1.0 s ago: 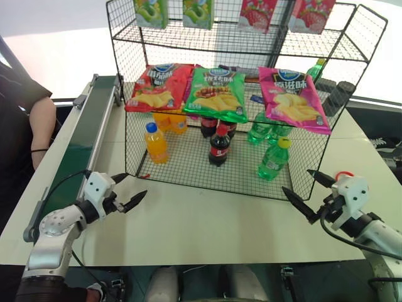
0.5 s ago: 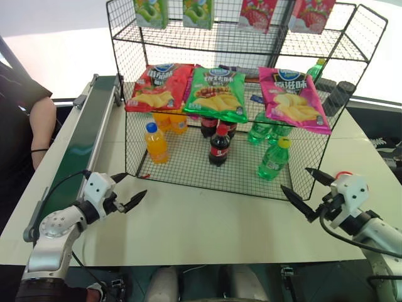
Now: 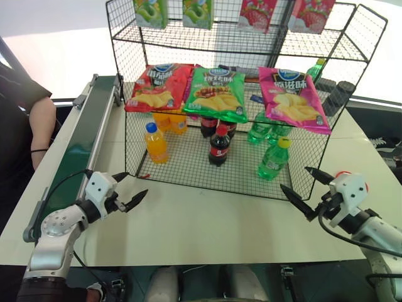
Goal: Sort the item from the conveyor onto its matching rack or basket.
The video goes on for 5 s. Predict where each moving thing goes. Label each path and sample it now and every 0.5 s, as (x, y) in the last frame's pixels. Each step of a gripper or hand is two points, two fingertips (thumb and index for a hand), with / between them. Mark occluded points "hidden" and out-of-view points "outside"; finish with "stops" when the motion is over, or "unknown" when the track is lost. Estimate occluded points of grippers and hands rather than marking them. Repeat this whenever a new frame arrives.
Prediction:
green soda bottle with yellow cap: (274, 160) (274, 160) (274, 160) (274, 160) (237, 174) (61, 61) (71, 45) (90, 61) (89, 75) (82, 89) (74, 107)
left gripper: (129, 172)/(149, 189) (131, 172)/(150, 189) (136, 171)/(155, 188) (139, 169)/(158, 185) (140, 168)/(159, 185) (140, 170)/(159, 187) (124, 162)/(145, 176) (81, 157)/(108, 162) (55, 157)/(85, 156) (48, 158)/(78, 152) (47, 158)/(78, 153)
right gripper: (280, 184)/(305, 167) (275, 185)/(299, 168) (273, 183)/(297, 167) (272, 181)/(296, 164) (272, 181)/(296, 164) (270, 182)/(294, 164) (260, 180)/(282, 162) (223, 197)/(240, 172) (200, 209)/(215, 181) (195, 213)/(210, 183) (194, 214)/(208, 184)
human hand: outside outside (212, 160)/(220, 152) (267, 149)/(277, 139) (233, 164)/(248, 155) outside (69, 33)/(80, 30) (70, 38)/(89, 35) (62, 35)/(81, 28) outside outside

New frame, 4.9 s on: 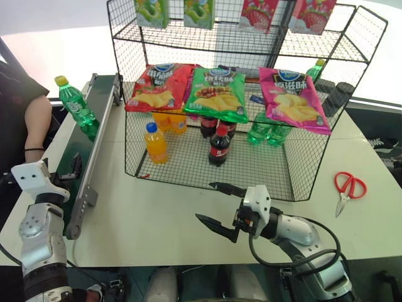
green soda bottle with yellow cap: (76, 103) (66, 123) (54, 145) (57, 161) (110, 162) (163, 163) (203, 171) (210, 170) (215, 168) (254, 161) (272, 155)
left gripper: (47, 158)/(78, 152) (47, 159)/(78, 155) (45, 161)/(76, 157) (54, 162)/(79, 158) (109, 162)/(130, 167) (165, 162)/(181, 175) (205, 169)/(214, 190) (212, 169)/(220, 191) (212, 160)/(224, 190) (203, 162)/(215, 190) (200, 163)/(212, 190)
right gripper: (195, 214)/(209, 184) (193, 216)/(207, 186) (193, 218)/(206, 186) (192, 215)/(206, 184) (194, 203)/(208, 174) (195, 190)/(209, 163) (194, 183)/(209, 157) (199, 180)/(211, 157) (203, 174)/(216, 155) (242, 160)/(263, 152) (261, 151)/(285, 149)

